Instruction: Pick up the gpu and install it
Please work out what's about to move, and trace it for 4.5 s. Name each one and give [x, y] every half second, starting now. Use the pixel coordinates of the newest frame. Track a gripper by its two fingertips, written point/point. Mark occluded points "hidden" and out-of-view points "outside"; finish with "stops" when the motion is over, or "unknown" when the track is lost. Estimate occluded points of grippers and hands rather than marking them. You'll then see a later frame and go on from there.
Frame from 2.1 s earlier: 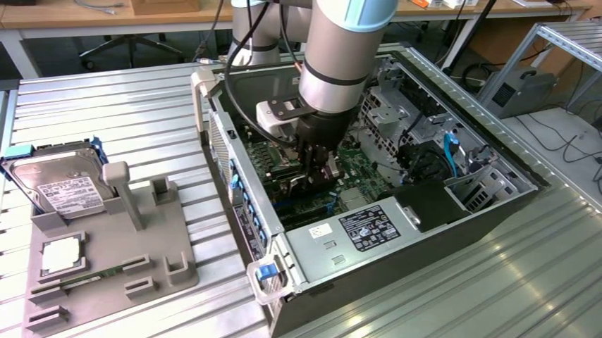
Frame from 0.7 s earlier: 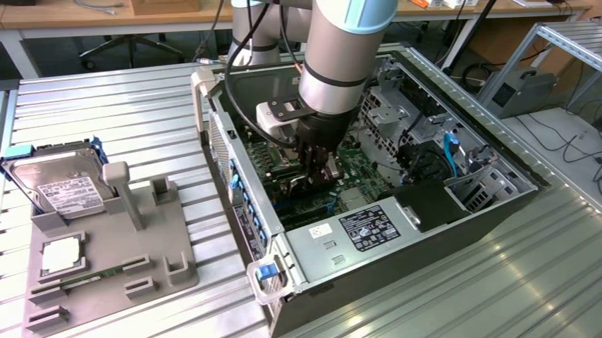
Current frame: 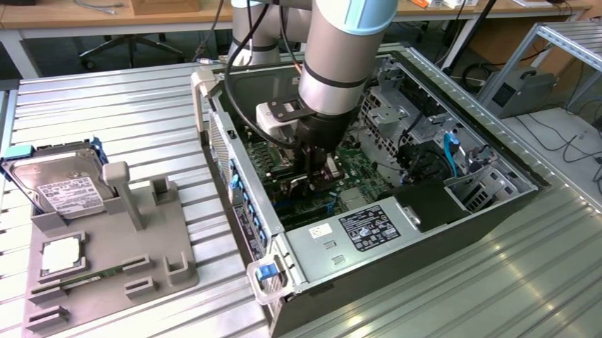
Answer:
gripper: [301, 172]/[314, 192] [299, 169]/[315, 190] [299, 164]/[316, 187] [299, 157]/[317, 180] [300, 151]/[318, 175] [300, 151]/[318, 175] [301, 152]/[317, 174] [303, 155]/[315, 171] [300, 166]/[306, 175] [295, 175]/[298, 179]

